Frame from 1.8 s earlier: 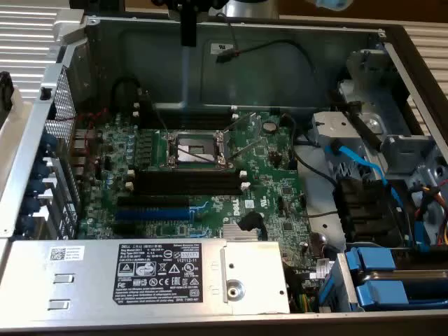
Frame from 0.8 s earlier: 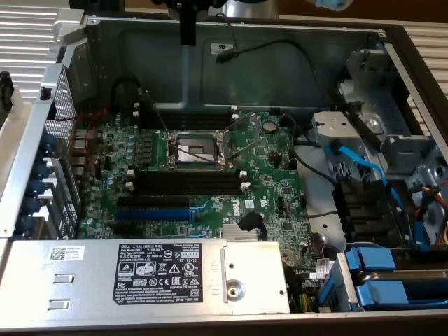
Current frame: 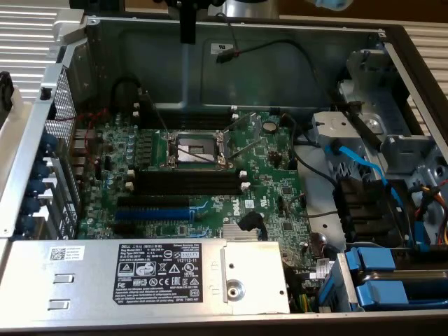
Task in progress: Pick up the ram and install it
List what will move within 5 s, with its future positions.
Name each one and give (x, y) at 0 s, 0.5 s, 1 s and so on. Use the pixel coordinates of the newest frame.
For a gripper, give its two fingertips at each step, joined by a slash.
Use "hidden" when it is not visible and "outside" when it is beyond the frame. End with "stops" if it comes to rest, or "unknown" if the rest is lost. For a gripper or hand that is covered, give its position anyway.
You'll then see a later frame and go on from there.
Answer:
gripper: (190, 39)/(189, 39) (190, 33)/(189, 33) (181, 20)/(181, 20) (159, 15)/(159, 15) (135, 14)/(135, 14) (111, 14)/(110, 14) (86, 13)/(85, 13) (60, 11)/(60, 11) (34, 8)/(34, 8) (6, 5)/(6, 5) outside

